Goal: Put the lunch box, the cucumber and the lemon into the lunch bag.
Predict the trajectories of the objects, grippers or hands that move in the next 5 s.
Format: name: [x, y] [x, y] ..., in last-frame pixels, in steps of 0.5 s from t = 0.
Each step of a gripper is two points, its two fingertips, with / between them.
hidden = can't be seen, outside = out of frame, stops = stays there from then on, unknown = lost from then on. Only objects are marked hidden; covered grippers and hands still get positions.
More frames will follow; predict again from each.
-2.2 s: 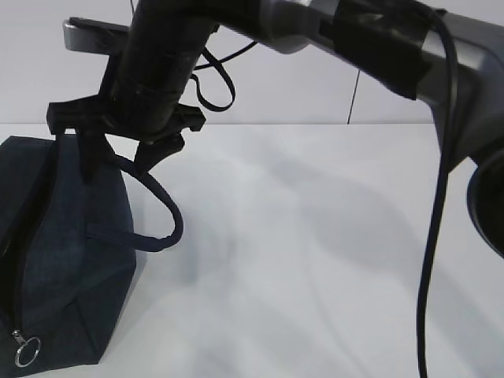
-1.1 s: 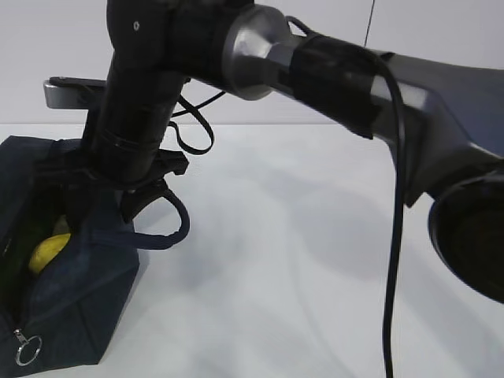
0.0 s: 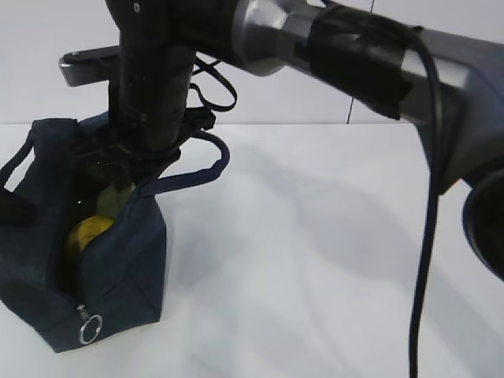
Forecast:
navy lunch bag: [80, 230] [105, 204] [171, 199] [202, 205] [206, 205] [209, 204] stops
yellow lemon: [91, 237] [116, 224] [181, 210] [208, 210] [212, 208] stops
pale green lunch box: [112, 206] [140, 199] [197, 186] [223, 189] [225, 187] [218, 185] hidden hidden hidden hidden hidden
robot's left gripper: [31, 220]/[31, 220] [57, 168]/[58, 168] [133, 168]/[133, 167] [170, 178]/[170, 177] [167, 177]/[173, 172] [161, 182]/[181, 166] [145, 169]/[163, 147] [129, 113]/[144, 100] [63, 117]/[82, 114] [60, 124]/[81, 123] [20, 228]/[34, 232]
robot's right gripper: [146, 177]/[147, 177] [187, 171]/[188, 171] [239, 154]/[240, 154] [261, 163]/[262, 162] [255, 165]/[268, 158] [246, 167]/[273, 152] [249, 121]/[278, 105] [235, 77]/[268, 62] [288, 90]/[322, 72] [364, 115]/[400, 92] [425, 167]/[459, 138]

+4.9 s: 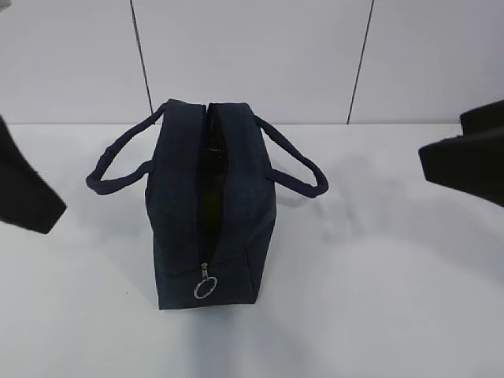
robot's left gripper: [38, 216]/[53, 219] outside outside outside [7, 228]/[24, 242] [19, 209]/[38, 222] [20, 207]/[38, 219] stops
robot's right gripper: [422, 162]/[457, 133] [417, 174]/[452, 148] [395, 216]/[427, 191] [371, 206]/[404, 184] [343, 228]/[376, 213] [344, 265]/[374, 241] [273, 307]/[302, 283] [223, 332]/[250, 305] [201, 317]/[228, 294] [189, 312]/[216, 291] [186, 309]/[214, 291]

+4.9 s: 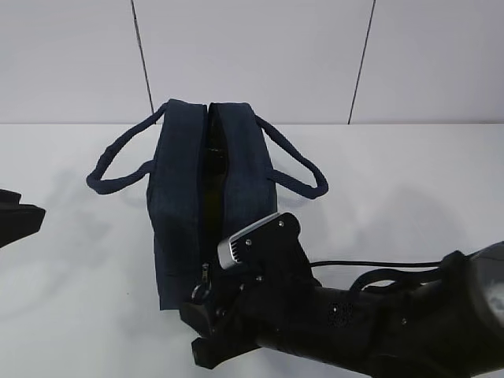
robot's left gripper: [20, 206]/[39, 218] [20, 201]/[39, 213] [20, 200]/[39, 212] [20, 199]/[39, 211] [20, 194]/[40, 206] [20, 194]/[39, 206] [32, 210]/[50, 222] [45, 231]/[68, 244] [59, 271]/[89, 284] [94, 275]/[123, 294] [129, 270]/[158, 292]
robot's right gripper: [184, 305]/[212, 287] [182, 296]/[210, 279] [178, 300]/[207, 285] [175, 297]/[203, 282] [185, 290]/[193, 286] [196, 303]/[196, 303] [190, 307]/[190, 307] [195, 304]/[195, 304] [203, 296]/[203, 296] [202, 290]/[202, 290] [201, 277]/[201, 277]

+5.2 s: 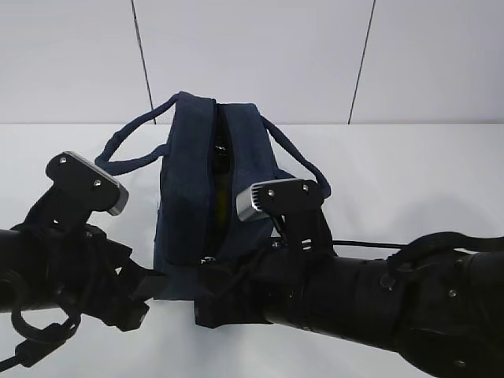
robot's left gripper: [136, 262]/[164, 284] [146, 252]/[174, 274] [142, 275]/[167, 297] [119, 274]/[139, 298] [97, 277]/[117, 300] [114, 273]/[136, 293] [153, 276]/[179, 300] [173, 257]/[199, 279] [188, 265]/[194, 270] [191, 268]/[192, 269] [193, 272]/[194, 273]
robot's right gripper: [203, 273]/[203, 273] [207, 269]/[207, 269] [208, 266]/[209, 266] [211, 269]/[211, 269] [211, 268]/[211, 268] [212, 267]/[212, 267] [212, 267]/[212, 267] [212, 267]/[212, 267] [212, 262]/[212, 262] [210, 247]/[210, 247] [199, 212]/[199, 212]

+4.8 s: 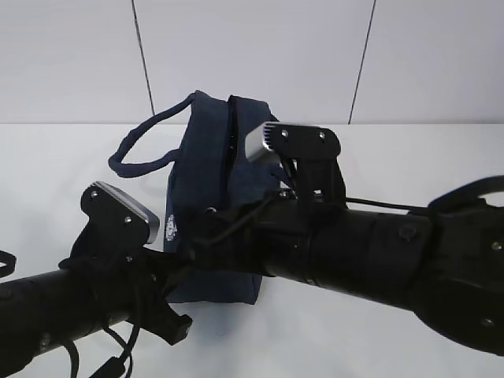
robot's left gripper: [194, 270]/[195, 271] [184, 278]/[185, 279] [191, 279]/[192, 280] [179, 266]/[199, 279] [166, 215]/[205, 235] [184, 206]/[211, 218] [201, 216]/[202, 217] [211, 227]/[212, 227] [197, 234]/[198, 235] [177, 240]/[177, 240] [168, 220]/[191, 234]
robot's right gripper: [204, 227]/[204, 227] [191, 178]/[191, 177] [225, 139]/[225, 139] [231, 134]/[231, 134] [225, 138]/[225, 138] [216, 143]/[216, 143] [216, 143]/[216, 143] [207, 133]/[208, 133] [219, 142]/[219, 142] [221, 181]/[221, 181] [220, 165]/[220, 165]

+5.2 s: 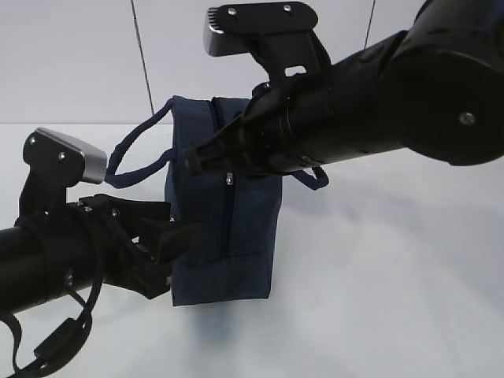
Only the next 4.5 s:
robot's left gripper: [174, 218]/[201, 233] [194, 235]/[222, 249] [178, 221]/[202, 230] [180, 205]/[204, 214] [187, 206]/[204, 213] [180, 203]/[204, 211] [168, 224]/[199, 235] [170, 230]/[201, 243] [187, 237]/[191, 239] [189, 244]/[191, 244]
robot's right gripper: [228, 154]/[228, 154] [229, 151]/[229, 151] [224, 138]/[224, 138] [221, 135]/[222, 135] [219, 132]/[219, 132] [218, 132]/[218, 132] [217, 127]/[217, 127] [217, 127]/[217, 127] [216, 125]/[216, 125] [212, 126]/[212, 126]

